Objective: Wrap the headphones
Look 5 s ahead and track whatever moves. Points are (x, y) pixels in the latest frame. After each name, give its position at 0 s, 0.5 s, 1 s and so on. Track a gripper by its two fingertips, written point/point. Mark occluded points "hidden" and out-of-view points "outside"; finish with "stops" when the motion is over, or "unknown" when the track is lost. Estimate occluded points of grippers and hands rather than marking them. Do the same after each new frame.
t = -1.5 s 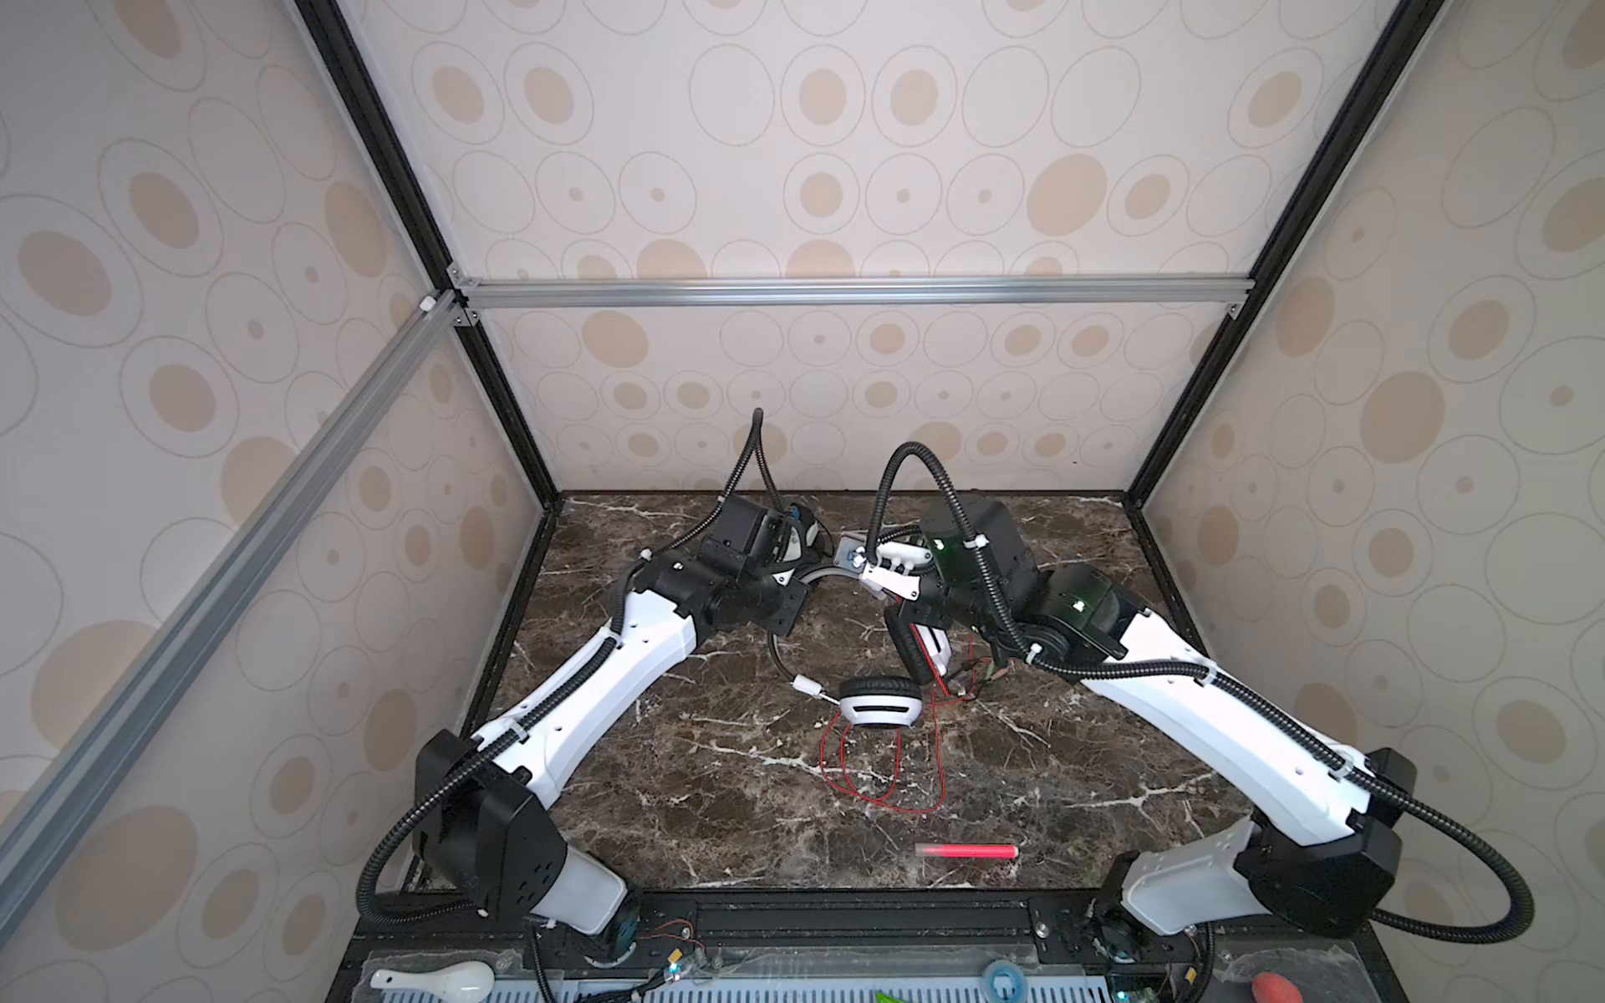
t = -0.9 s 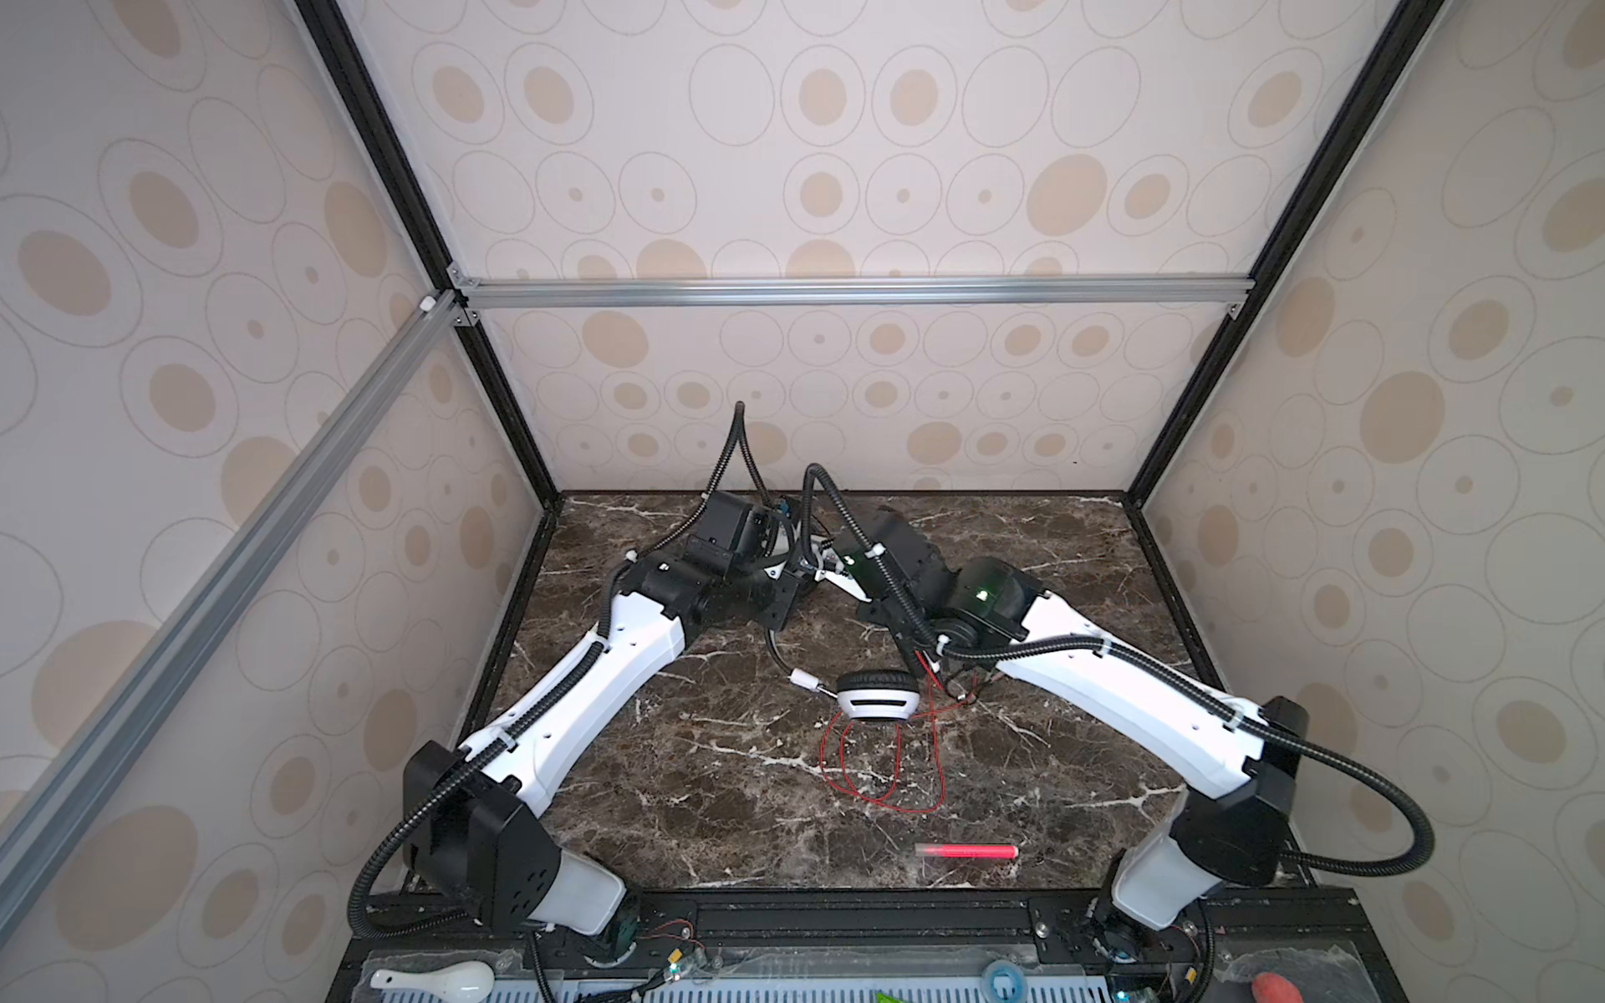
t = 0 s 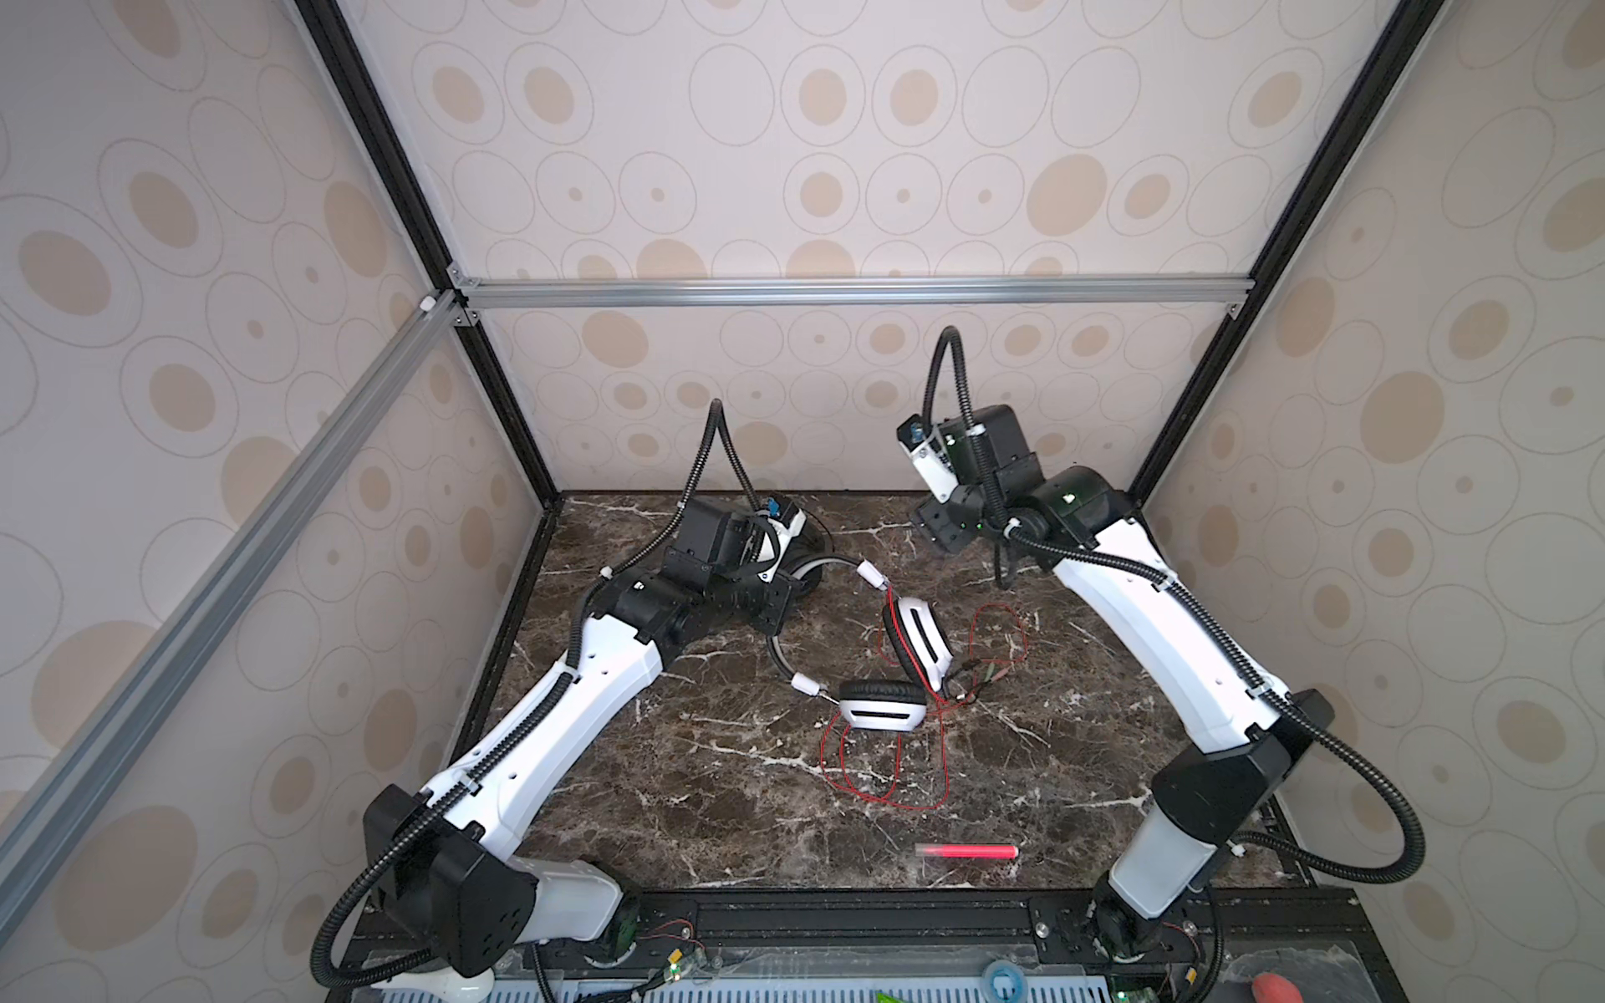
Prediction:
white headphones with red cable: (873, 654) (889, 610) (905, 565) (918, 526) (920, 512) (913, 489) (891, 479) (875, 513) (865, 565) (865, 604) (874, 643)
left gripper: (780, 592)/(790, 579) (792, 562)/(799, 549) (803, 533)/(808, 518) (813, 506)/(816, 491) (816, 491)/(818, 476) (810, 474)/(812, 459) (790, 478)/(793, 463) (786, 507)/(790, 492) (791, 542)/(799, 529) (786, 567)/(796, 554) (788, 588)/(798, 575)
right gripper: (925, 527)/(933, 519) (932, 564)/(937, 556) (938, 602)/(940, 592) (938, 632)/(938, 622) (913, 634)/(913, 624) (900, 652)/(903, 642) (905, 672)/(911, 662) (905, 661)/(912, 654) (901, 632)/(909, 624) (894, 617)/(902, 610) (916, 618)/(924, 611)

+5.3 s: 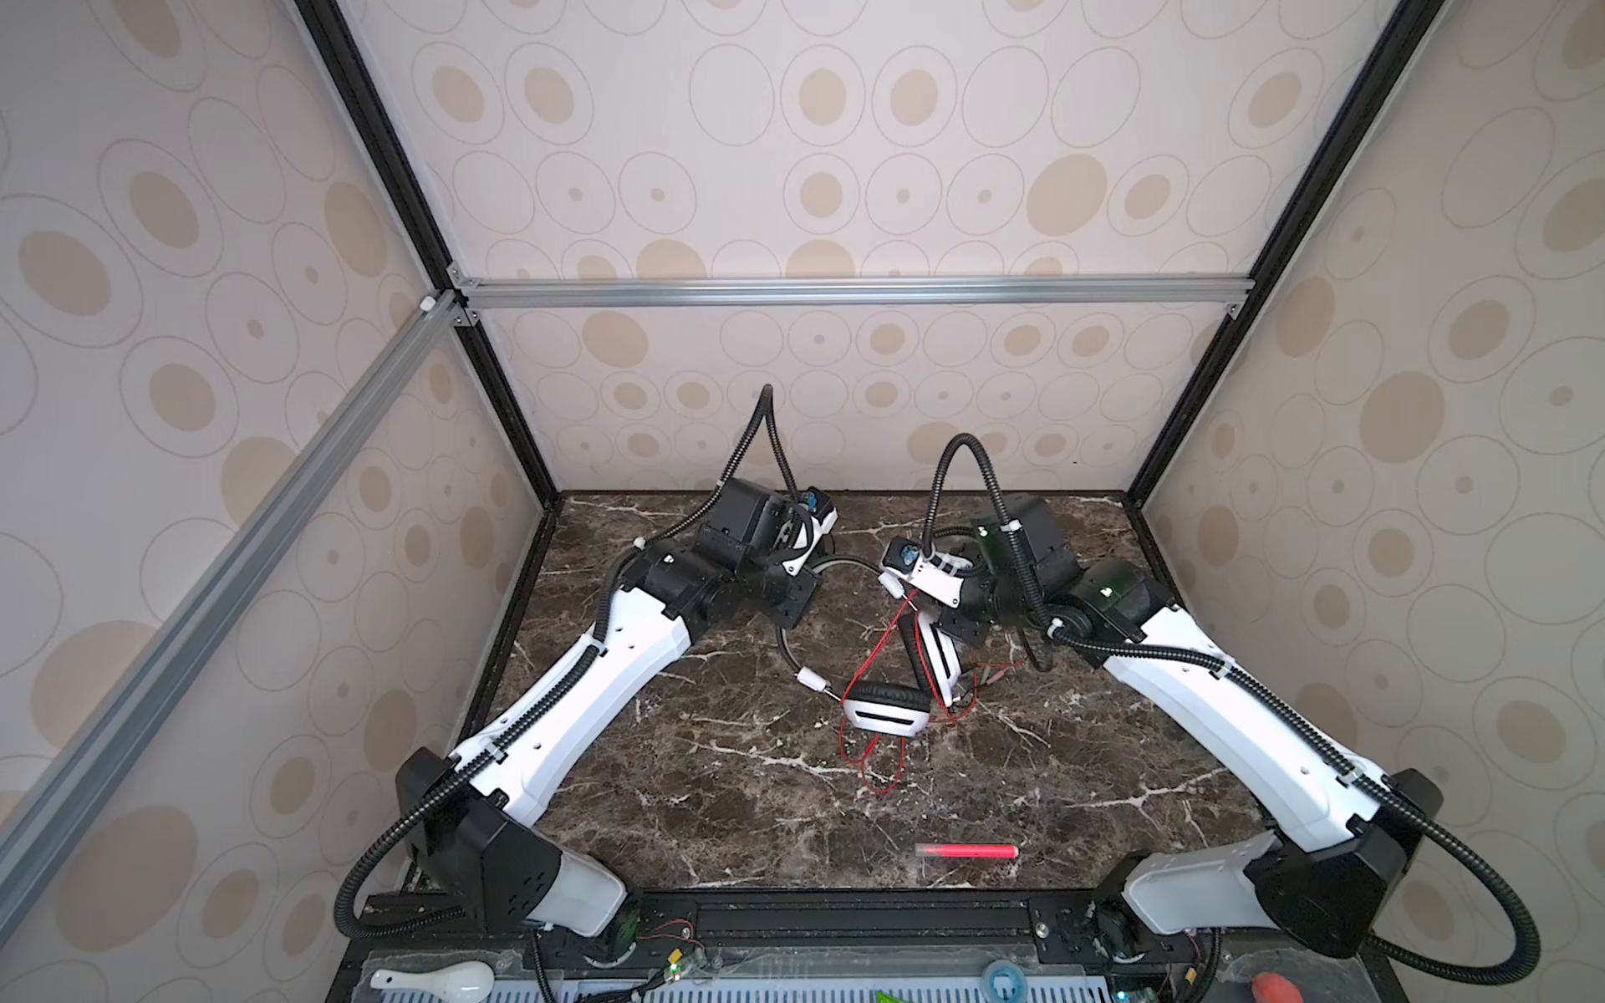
white headphones with red cable: (883, 659) (898, 662) (907, 654) (917, 645) (920, 640) (926, 623) (944, 585) (955, 566) (963, 540) (966, 487) (956, 433)
left gripper: (793, 597)/(802, 584) (812, 592)/(823, 579) (818, 586)/(828, 573) (823, 579)/(833, 567) (825, 573)/(835, 560) (827, 558)/(837, 545) (842, 524)/(852, 512) (850, 508)/(860, 495) (856, 486)/(866, 471) (854, 447)/(862, 432) (840, 417)/(845, 402)
right gripper: (933, 617)/(940, 609) (946, 597)/(953, 589) (957, 574)/(963, 565) (968, 551)/(974, 541) (969, 549)/(972, 539) (980, 612)/(983, 602) (987, 655)/(990, 645) (993, 644)/(996, 634) (986, 622)/(988, 612) (944, 601)/(946, 591) (931, 620)/(934, 610)

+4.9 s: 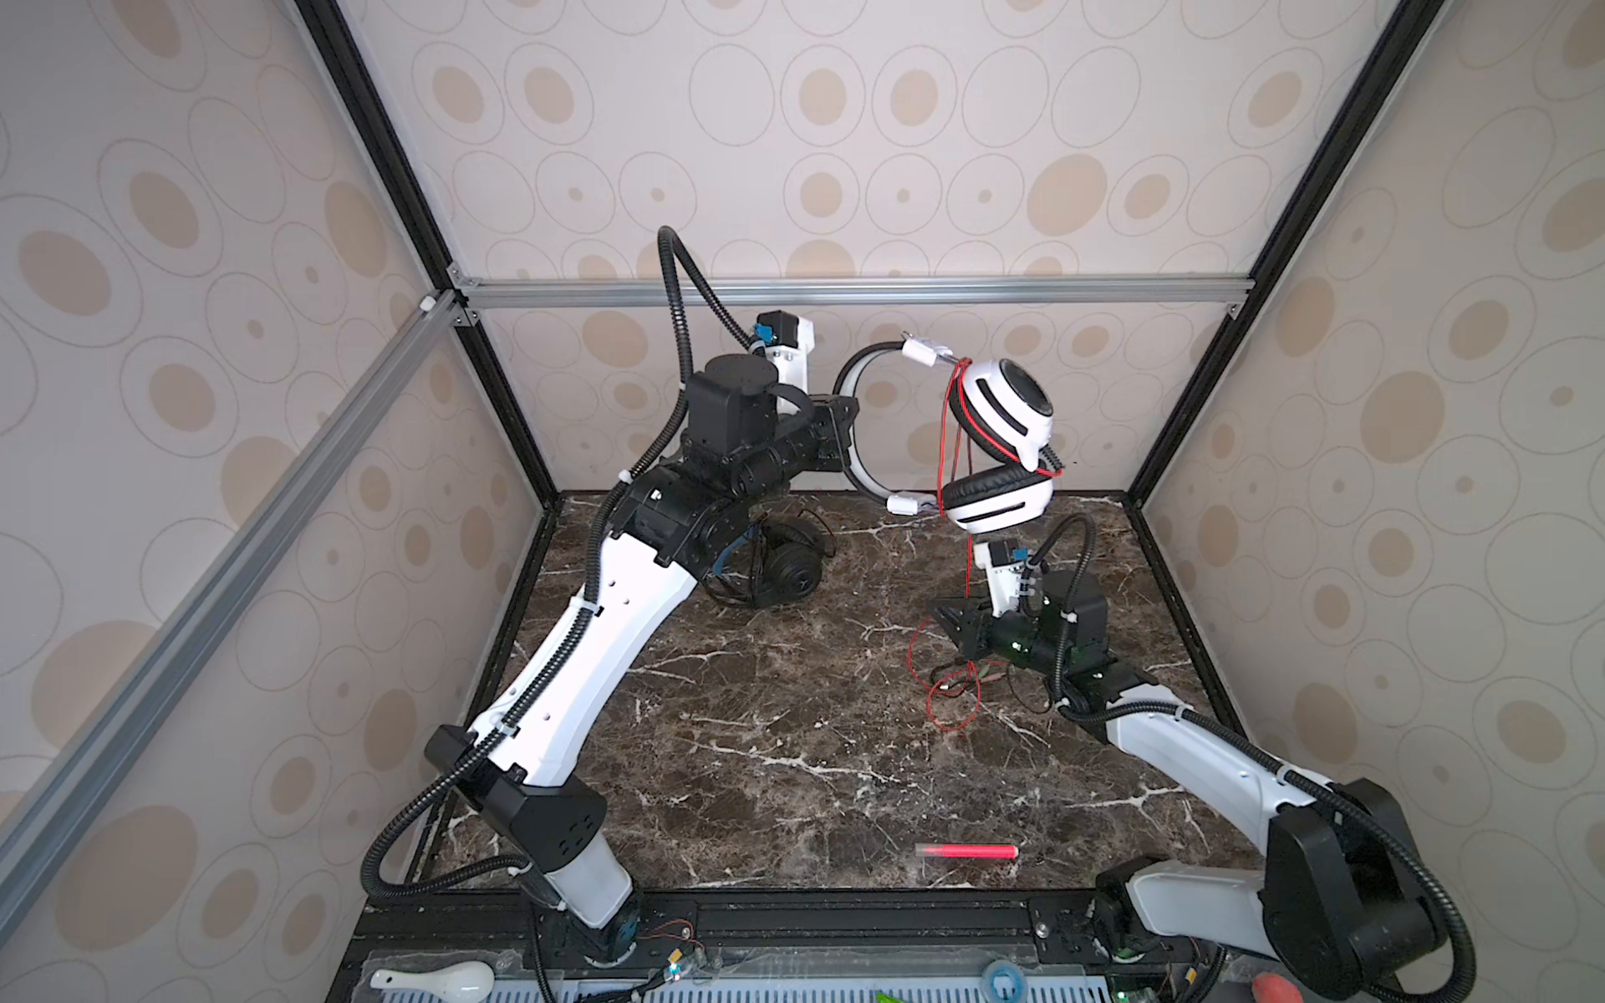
white headphones with red cable: (960, 439) (937, 408) (892, 444) (857, 537) (867, 583) (895, 592) (922, 602) (945, 578) (967, 546) (963, 511) (918, 472)
left gripper: (845, 419)/(850, 404) (820, 412)/(823, 397) (796, 448)/(799, 433) (795, 513)/(800, 499) (806, 537)/(814, 524) (816, 533)/(825, 519) (826, 530)/(835, 515) (840, 506)/(850, 491) (856, 476)/(866, 461) (847, 454)/(856, 439) (801, 441)/(806, 426)
right gripper: (933, 614)/(935, 604) (922, 641)/(926, 631) (924, 652)/(930, 643) (932, 640)/(940, 632) (946, 619)/(953, 611) (964, 597)/(970, 589) (982, 576)/(987, 566) (994, 584)/(998, 574) (1004, 600)/(1007, 590) (1012, 618)/(1015, 609) (1014, 640)/(1020, 633)

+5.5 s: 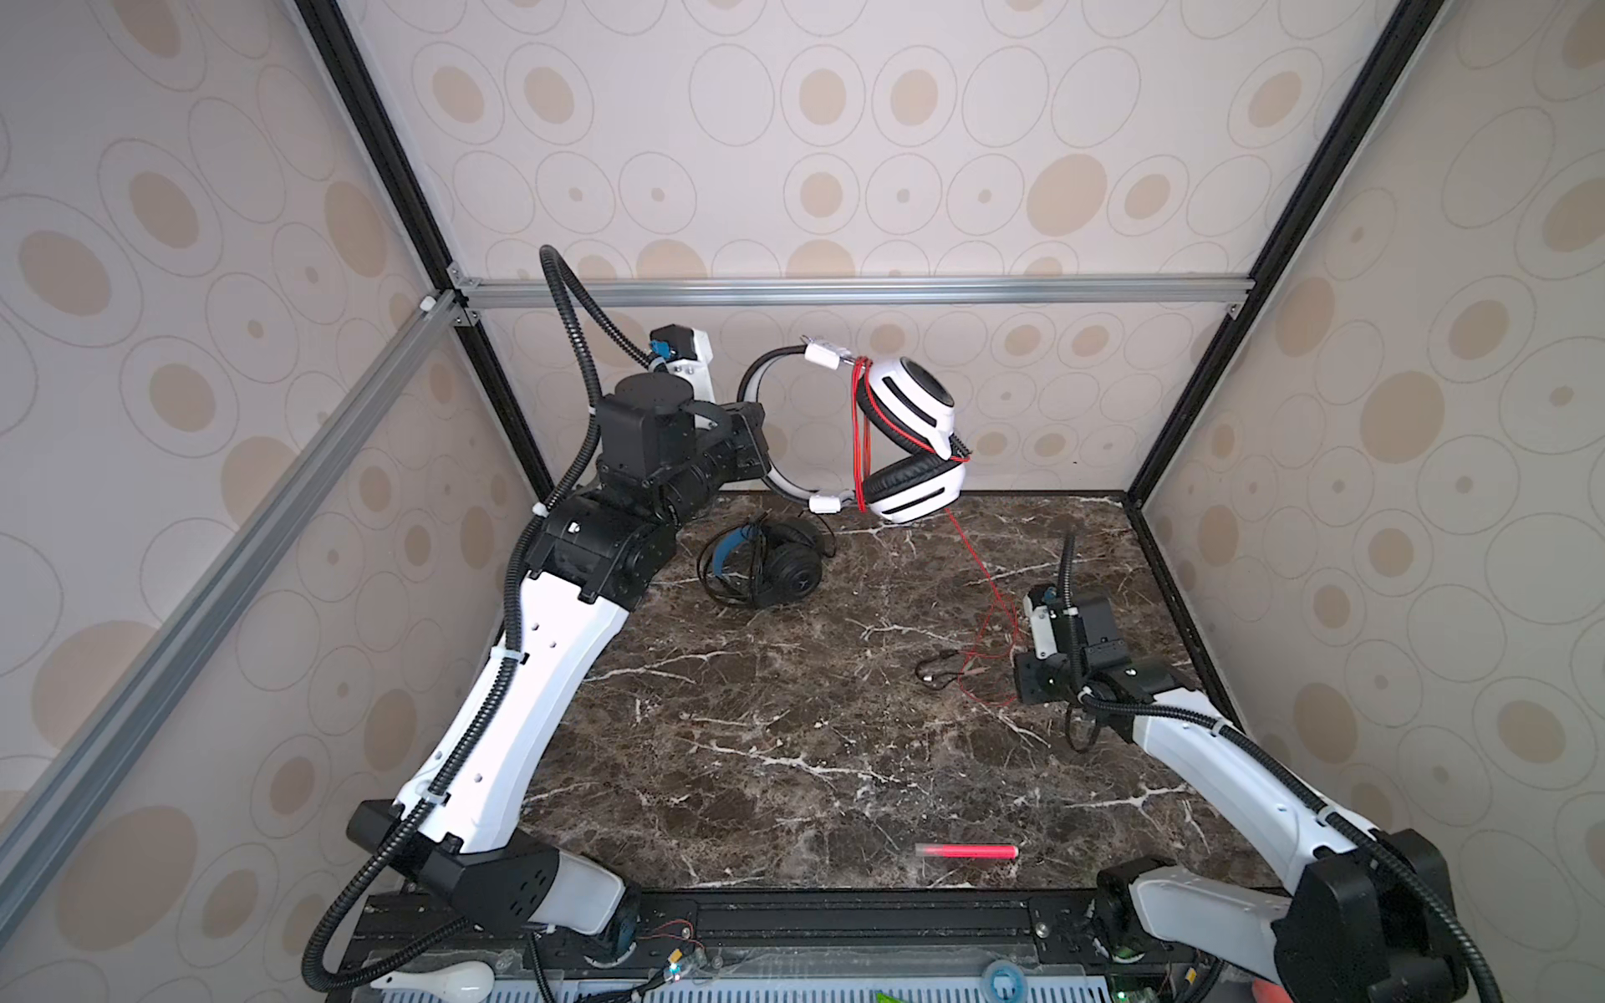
white headphones with red cable: (873, 434) (880, 429) (890, 427) (894, 433) (898, 441) (898, 441) (896, 446) (899, 443) (910, 430) (918, 417) (914, 406)
left gripper: (755, 429)/(757, 414) (761, 422)/(763, 407) (772, 418)/(775, 403) (778, 420)/(781, 405) (782, 426)/(785, 411) (785, 426)/(787, 411) (787, 437)/(789, 422) (792, 439)/(793, 424) (802, 426)/(801, 411) (809, 414)/(806, 399) (803, 403)/(801, 388)
right gripper: (1016, 662)/(1026, 657) (999, 671)/(1013, 657) (960, 616)/(978, 597) (905, 571)/(925, 551) (863, 547)/(883, 529) (850, 529)/(860, 519) (858, 575)/(865, 564) (864, 606)/(868, 596) (866, 618)/(869, 608) (863, 627)/(865, 617) (838, 623)/(841, 613)

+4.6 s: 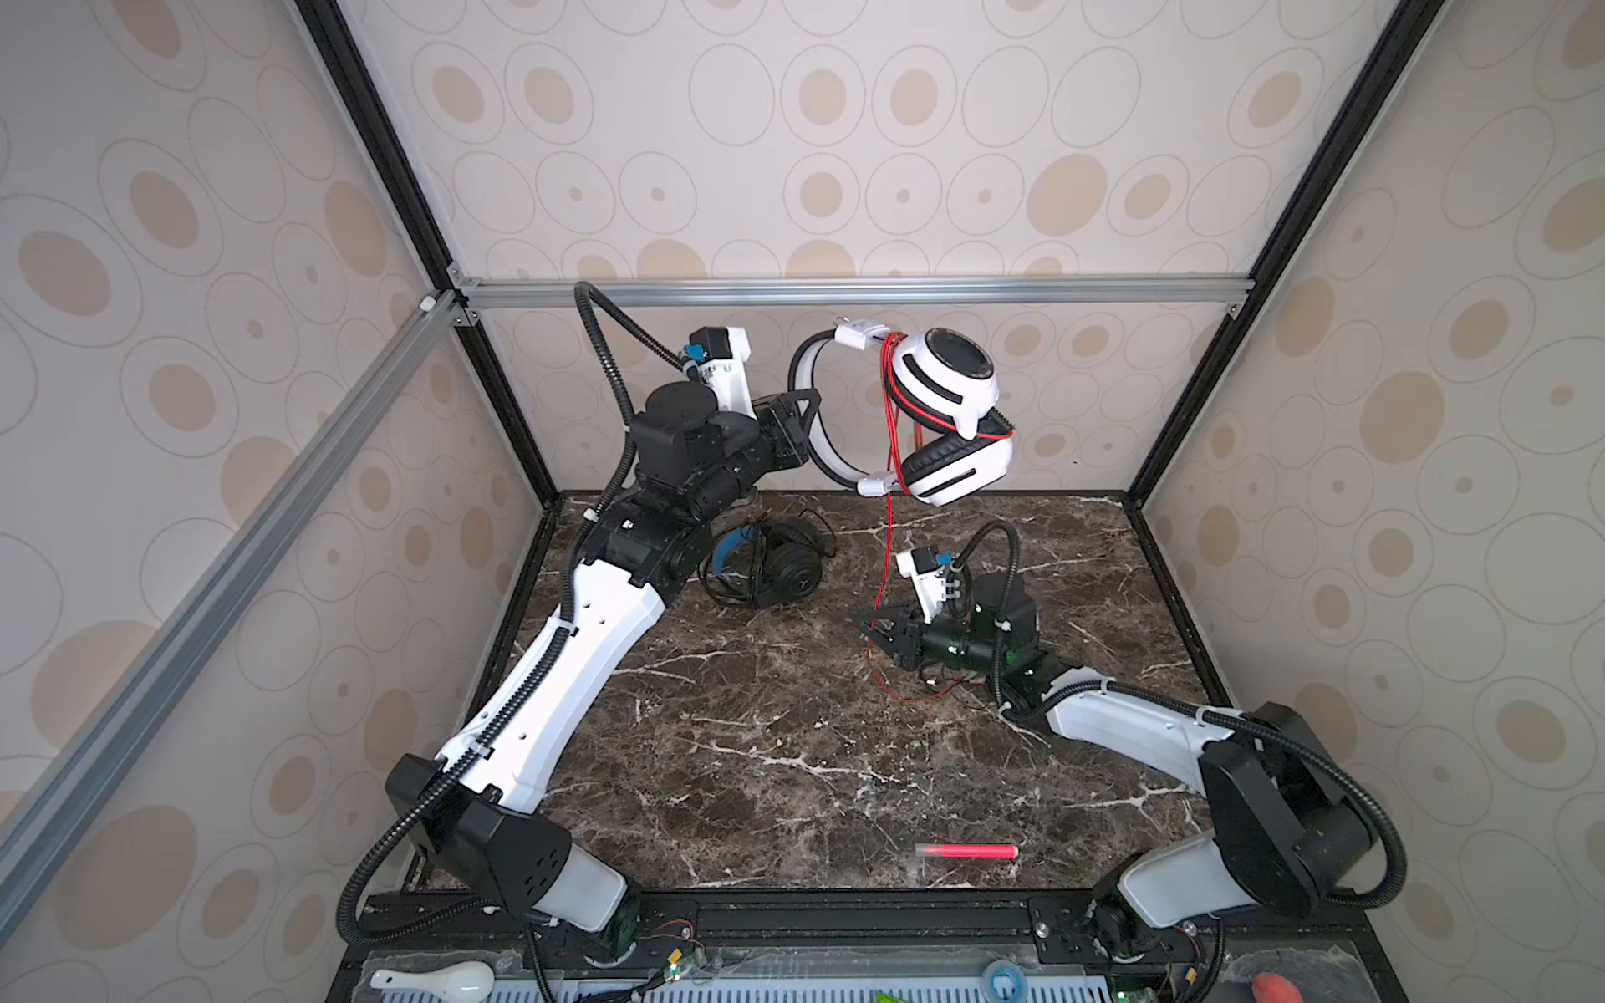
white headphones with red cable: (918, 416) (910, 402) (874, 375) (858, 392) (864, 399) (869, 407) (853, 411) (842, 481) (827, 538) (822, 585) (840, 627)
left gripper: (807, 411)/(805, 396) (800, 401)/(797, 386) (758, 397)/(756, 382) (740, 409)/(740, 394) (750, 410)/(750, 395) (759, 411)/(759, 396) (747, 415)/(749, 400) (765, 472)/(769, 457) (761, 521)/(768, 507) (755, 558)/(763, 545) (760, 579)/(770, 567)
right gripper: (858, 627)/(860, 617) (836, 624)/(839, 614) (854, 656)/(857, 646) (876, 682)/(881, 672) (887, 681)/(894, 672) (898, 680)/(905, 672) (894, 696)/(901, 688) (911, 692)/(918, 684) (938, 654)/(946, 646) (955, 619)/(963, 611) (950, 582)/(958, 574)

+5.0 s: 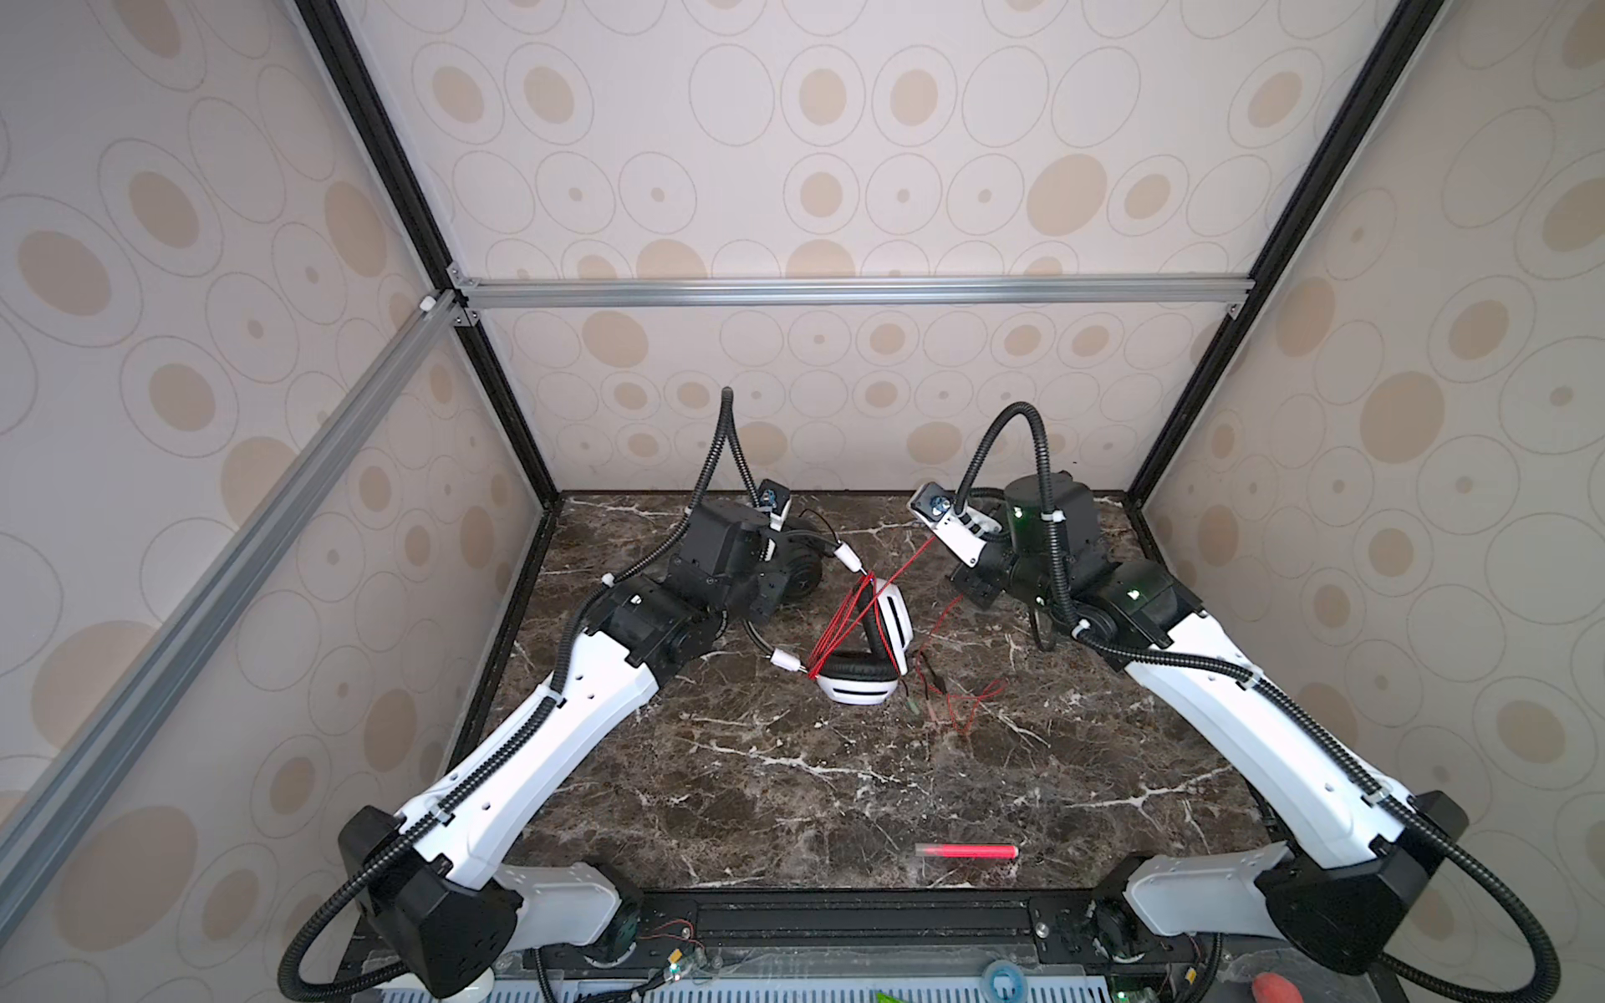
white headphones with red cable: (840, 627) (868, 629) (910, 574) (944, 524) (957, 490) (956, 452) (925, 422) (882, 442) (847, 530) (847, 606) (863, 632)
left gripper: (760, 579)/(770, 567) (777, 569)/(787, 557) (812, 504)/(823, 489) (840, 456)/(850, 441) (845, 430)/(853, 415) (839, 410)/(845, 395) (806, 405)/(810, 390) (779, 439)/(782, 424) (771, 514)/(776, 499) (766, 563)/(775, 550) (775, 579)/(785, 567)
right gripper: (950, 582)/(958, 574) (948, 552)/(955, 544) (968, 562)/(973, 552) (958, 589)/(961, 579) (909, 592)/(912, 582) (898, 614)/(900, 604) (895, 641)/(899, 631) (897, 679)/(903, 670) (901, 689)/(909, 682) (904, 617)/(911, 609) (913, 587)/(920, 579)

